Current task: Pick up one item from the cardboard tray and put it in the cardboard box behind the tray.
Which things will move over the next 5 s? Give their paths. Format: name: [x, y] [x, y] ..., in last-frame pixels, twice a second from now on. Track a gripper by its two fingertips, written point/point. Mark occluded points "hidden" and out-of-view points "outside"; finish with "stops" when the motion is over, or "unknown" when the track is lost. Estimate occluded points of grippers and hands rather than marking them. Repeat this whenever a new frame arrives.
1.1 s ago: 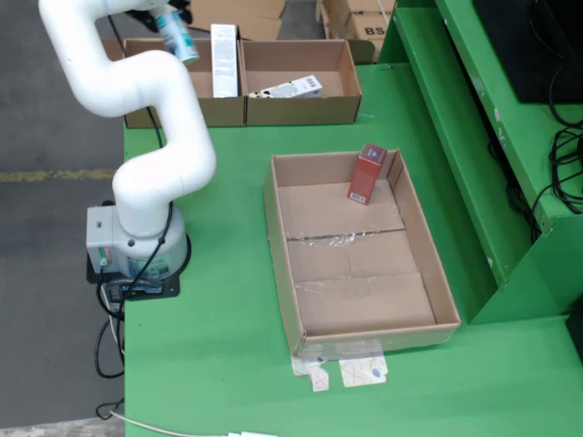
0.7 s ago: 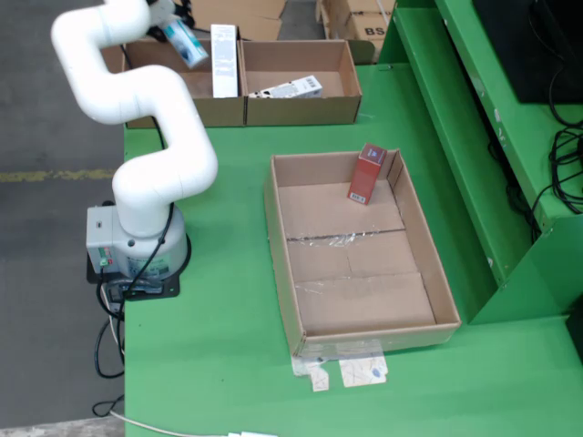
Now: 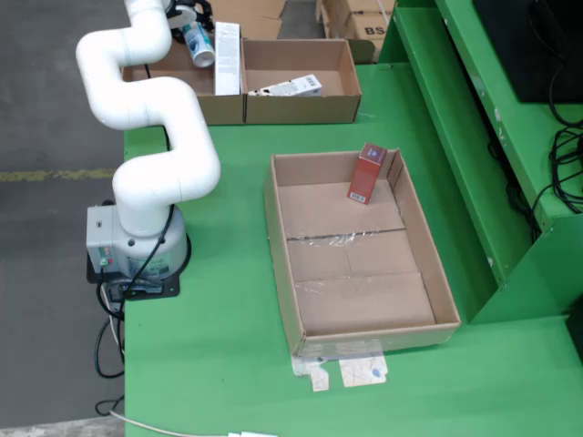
white and teal can: [198, 44] [199, 44] [196, 43] [166, 34] [126, 24] [119, 20] [113, 17] hidden [98, 21] [120, 29] [157, 51]
long white carton: [227, 61] [227, 61] [225, 61] [224, 69] [224, 80] stops
black robot gripper: [182, 40]/[206, 30] [182, 40]/[207, 30] [180, 38]/[205, 29] [150, 29]/[174, 21] [110, 19]/[134, 12] [104, 15]/[128, 8] [98, 11]/[121, 4] outside outside [117, 23]/[143, 23] [145, 44]/[171, 45]

